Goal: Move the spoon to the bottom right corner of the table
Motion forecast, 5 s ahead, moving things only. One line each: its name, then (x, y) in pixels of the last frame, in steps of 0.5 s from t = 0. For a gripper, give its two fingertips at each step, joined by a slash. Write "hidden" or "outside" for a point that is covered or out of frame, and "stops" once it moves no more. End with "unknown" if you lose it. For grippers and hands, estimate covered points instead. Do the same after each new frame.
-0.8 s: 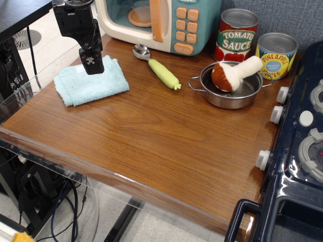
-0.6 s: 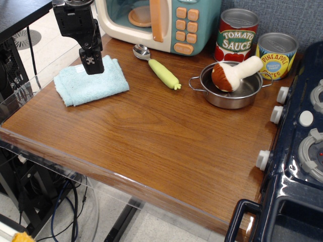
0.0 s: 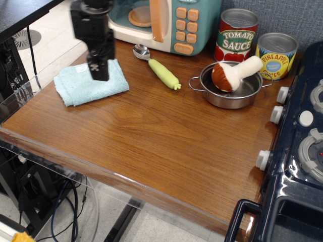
spoon with green handle: (158, 69) (158, 69) (158, 69) (158, 69) (158, 69) (152, 67) (138, 60) (158, 60) (184, 99) (206, 139) (216, 161)
black robot gripper: (101, 80)/(109, 58) (120, 71)/(138, 54) (136, 75)/(162, 61) (148, 83)/(175, 71) (157, 86)/(177, 78) (155, 85)/(171, 78) (141, 78)/(158, 71) (155, 80)/(176, 74) (174, 119)/(199, 118) (192, 160)/(218, 164) (200, 181)/(225, 187)

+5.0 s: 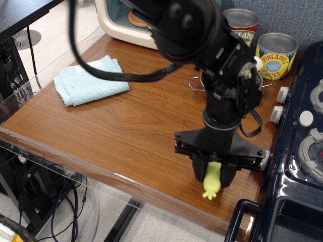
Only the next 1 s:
black robot gripper: (200, 181)/(225, 187) (196, 175)/(230, 182) (192, 170)/(234, 177)

